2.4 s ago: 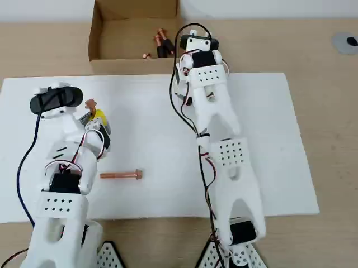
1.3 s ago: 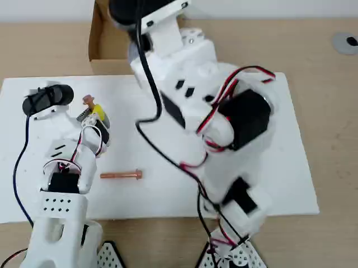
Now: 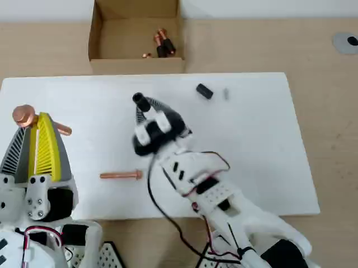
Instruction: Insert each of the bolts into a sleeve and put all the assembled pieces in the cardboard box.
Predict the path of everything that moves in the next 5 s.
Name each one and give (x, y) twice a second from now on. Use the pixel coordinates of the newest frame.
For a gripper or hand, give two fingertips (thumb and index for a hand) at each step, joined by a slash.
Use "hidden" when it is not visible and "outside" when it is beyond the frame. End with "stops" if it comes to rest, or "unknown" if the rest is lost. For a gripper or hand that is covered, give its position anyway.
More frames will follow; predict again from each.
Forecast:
copper bolt: (43, 122) (92, 94) (108, 103) (127, 111) (130, 102) (134, 98) (136, 98) (135, 100) (136, 102) (133, 100) (131, 99)
black sleeve: (142, 102) (147, 113) (143, 110) (142, 109) (142, 109) (142, 110) (140, 108) (140, 109) stops
left gripper: (28, 121)/(42, 114) (82, 92)/(94, 88) (98, 99)/(112, 96) (116, 105)/(131, 104) (121, 96)/(134, 96) (124, 92)/(137, 92) (127, 92)/(139, 91) (127, 93)/(139, 92) (128, 96)/(139, 95) (126, 95)/(137, 94) (123, 94)/(135, 93)
right gripper: (138, 106)/(148, 98) (141, 118)/(153, 107) (137, 115)/(150, 104) (136, 113)/(148, 103) (136, 113)/(148, 103) (136, 113)/(146, 104) (135, 112)/(146, 102) (135, 113)/(146, 103) (136, 115)/(147, 105) stops

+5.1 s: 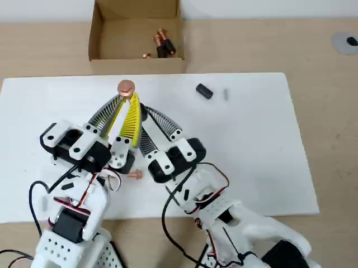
copper bolt: (131, 99) (131, 99) (132, 99) (107, 87) (129, 93) (138, 97) (123, 91) (128, 93) (129, 94) (130, 103) (135, 104)
black sleeve: (140, 112) (142, 109) (144, 106) (138, 108) (138, 108) (133, 112) (133, 112) (133, 112) (133, 112) (132, 113) (136, 108)
left gripper: (123, 94)/(135, 93) (126, 95)/(136, 95) (128, 95)/(138, 98) (98, 80)/(111, 80) (121, 87)/(133, 88) (131, 93)/(143, 93) (115, 85)/(126, 85) (120, 87)/(132, 87) (124, 90)/(134, 92) (125, 97)/(137, 100) (115, 97)/(134, 100)
right gripper: (135, 116)/(145, 106) (137, 113)/(148, 104) (140, 110)/(150, 101) (133, 113)/(145, 104) (133, 113)/(145, 104) (127, 117)/(138, 107) (127, 117)/(138, 107) (127, 117)/(138, 107) (127, 117)/(139, 108) (127, 117)/(139, 108) (131, 111)/(143, 101)

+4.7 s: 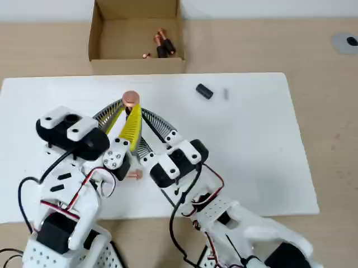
copper bolt: (130, 107) (140, 100) (163, 51) hidden hidden hidden hidden hidden (152, 49) stops
black sleeve: (132, 113) (141, 104) (163, 55) hidden hidden hidden hidden hidden (151, 48) stops
left gripper: (126, 100)/(138, 104) (105, 94)/(127, 96) (67, 97)/(85, 94) (58, 118)/(69, 114) (70, 137)/(78, 134) (72, 141)/(80, 138) (73, 143)/(80, 140) (73, 145)/(80, 142) (74, 145)/(82, 142) (84, 144)/(90, 145) (97, 146)/(101, 153)
right gripper: (127, 117)/(139, 108) (135, 105)/(147, 96) (156, 56)/(169, 49) (157, 15)/(170, 11) (148, 10)/(160, 7) (152, 27)/(163, 24) (154, 39)/(166, 35) (155, 43)/(171, 37) (159, 48)/(178, 41) (205, 61)/(224, 58) (260, 77)/(280, 77)

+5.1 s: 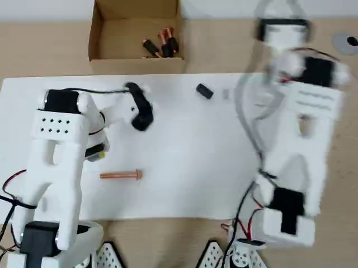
copper bolt: (121, 175) (121, 175) (121, 175) hidden (116, 198) (91, 221) (91, 222) (90, 223) (89, 227) stops
left gripper: (100, 146)/(103, 155) (102, 164)/(102, 174) (118, 169)/(117, 180) (133, 169)/(132, 179) (136, 172)/(138, 181) (134, 150)/(137, 158) (115, 137)/(122, 141) (97, 129)/(107, 128) (83, 140)/(92, 134) (84, 142)/(94, 136) (86, 144)/(95, 137)
right gripper: (271, 80)/(291, 80) (292, 118)/(311, 118) (290, 127)/(309, 127) (301, 131)/(319, 132) (306, 132)/(324, 133) (305, 132)/(324, 133) (283, 119)/(301, 115) (257, 105)/(274, 98) (224, 95)/(240, 86) (212, 93)/(227, 84) (202, 91)/(217, 82)

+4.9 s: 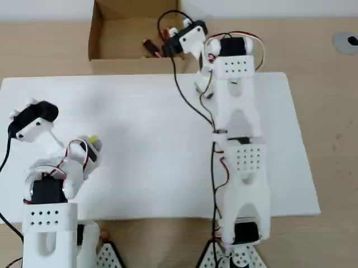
black sleeve: (205, 91) hidden hidden hidden hidden hidden hidden hidden hidden hidden (171, 130)
left gripper: (86, 143)/(95, 137) (86, 144)/(95, 138) (86, 144)/(96, 137) (86, 144)/(96, 137) (86, 144)/(96, 137) (88, 150)/(99, 145) (90, 156)/(103, 153) (92, 161)/(107, 161) (86, 160)/(102, 159) (81, 160)/(98, 158) (76, 159)/(93, 156)
right gripper: (202, 91)/(218, 82) (200, 93)/(215, 83) (199, 97)/(212, 85) (199, 96)/(209, 87) (202, 94)/(210, 87) (198, 101)/(207, 94) (193, 108)/(204, 101) (189, 114)/(201, 108) (181, 121)/(193, 115) (173, 128)/(186, 121) (166, 135)/(178, 127)

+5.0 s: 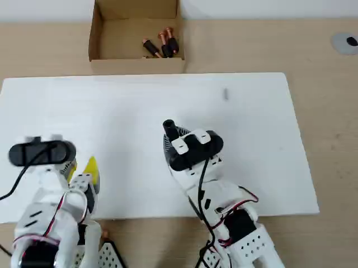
copper bolt: (89, 228) (89, 228) (89, 228) (89, 228) (89, 228) (89, 228) (89, 228) hidden (30, 162) (64, 145) (73, 140)
left gripper: (76, 159)/(93, 156) (84, 168)/(100, 166) (88, 173)/(104, 171) stops
right gripper: (166, 135)/(178, 127) (166, 142)/(179, 134) (170, 150)/(182, 143) (175, 159)/(186, 152) stops
human hand: outside outside outside outside outside outside (69, 233)/(72, 222) (61, 233)/(63, 222) (26, 181)/(21, 172) (38, 160)/(32, 148) outside

